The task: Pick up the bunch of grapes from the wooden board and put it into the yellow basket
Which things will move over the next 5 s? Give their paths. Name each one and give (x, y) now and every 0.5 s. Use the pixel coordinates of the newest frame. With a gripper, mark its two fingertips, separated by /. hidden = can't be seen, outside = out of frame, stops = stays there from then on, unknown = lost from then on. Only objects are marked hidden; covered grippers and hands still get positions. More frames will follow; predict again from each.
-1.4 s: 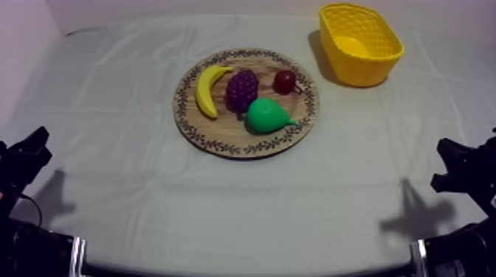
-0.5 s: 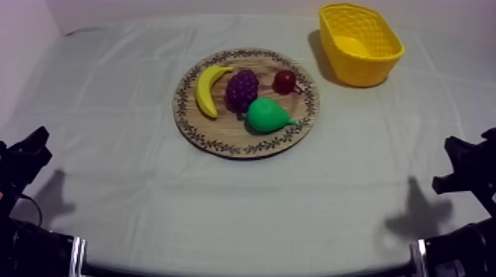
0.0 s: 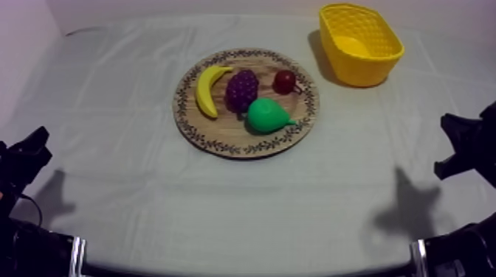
robot's right gripper: (446, 126)/(446, 126) (439, 98)/(439, 98) (414, 47)/(414, 47) (383, 10)/(383, 10) outside outside outside outside outside (252, 9)/(253, 9) (228, 21)/(267, 16)

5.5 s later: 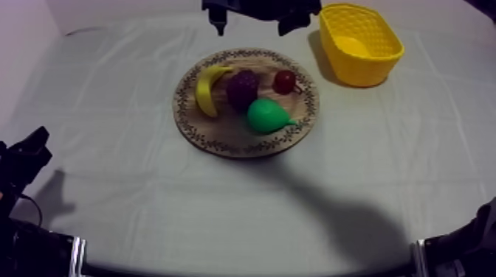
purple bunch of grapes: (242, 92) (242, 92) (242, 92) (242, 92) (242, 92) (243, 93) (245, 88) (254, 72) (300, 63) (361, 67) (394, 66)
robot's right gripper: (216, 38)/(276, 27) (222, 70)/(274, 58) (218, 91)/(264, 77) (216, 93)/(260, 80) (216, 95)/(260, 82) (224, 92)/(255, 83) (224, 93)/(255, 84) (229, 68)/(261, 59) (266, 54)/(298, 42) (341, 62)/(372, 51) (370, 53)/(401, 47)

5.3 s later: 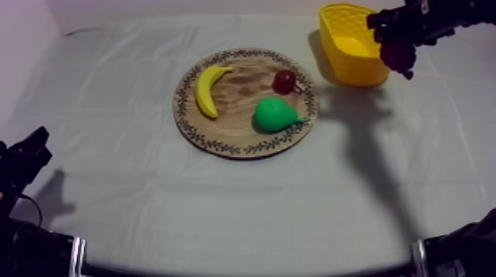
purple bunch of grapes: (398, 56) (389, 26) (370, 15) (360, 24) (361, 32) (352, 36) (346, 40) stops
robot's right gripper: (374, 42)/(404, 39) (367, 14)/(396, 13) (346, 3)/(372, 3) (341, 23)/(365, 23) (342, 29)/(365, 28) (336, 27)/(373, 26) (341, 26)/(372, 25) (356, 26)/(359, 26) (381, 4)/(381, 4) outside outside

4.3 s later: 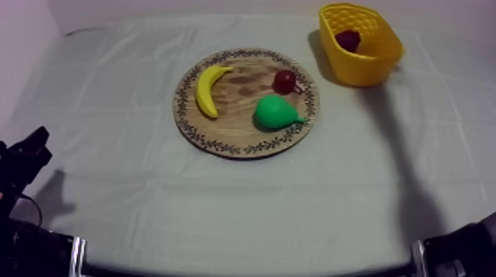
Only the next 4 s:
robot's right gripper: outside outside outside (488, 32)/(488, 32) (476, 81)/(476, 81) (454, 126)/(454, 126) (447, 142)/(447, 142) (445, 148)/(445, 148) (445, 146)/(445, 146)

